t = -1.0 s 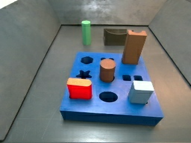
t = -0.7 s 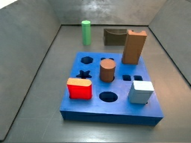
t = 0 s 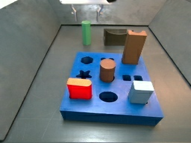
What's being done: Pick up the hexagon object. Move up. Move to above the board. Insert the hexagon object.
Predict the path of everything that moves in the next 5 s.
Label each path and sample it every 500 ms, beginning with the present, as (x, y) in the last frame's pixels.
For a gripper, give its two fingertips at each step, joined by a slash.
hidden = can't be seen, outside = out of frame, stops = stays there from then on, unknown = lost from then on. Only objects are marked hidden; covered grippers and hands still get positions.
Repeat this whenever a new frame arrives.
green hexagonal peg: (87, 33) (87, 33) (86, 33) (86, 33) (87, 33) (86, 23) (80, 11) hidden hidden hidden hidden
gripper: (97, 21)/(78, 21) (96, 31)/(79, 31) (90, 34)/(83, 33) (91, 34)/(83, 34) (92, 34)/(84, 34) (91, 24)/(83, 24) (86, 11)/(77, 10) outside outside outside outside

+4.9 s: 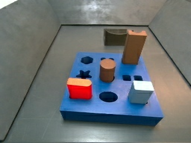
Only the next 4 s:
green hexagonal peg: hidden hidden (100, 1) (98, 16) (94, 30) (90, 42) (88, 48) (87, 50) (87, 51)
gripper: outside outside outside (111, 13)/(97, 12) (98, 38)/(85, 37) (96, 48)/(84, 47) (91, 48)/(80, 47) (94, 49)/(82, 48) (93, 58)/(82, 57)

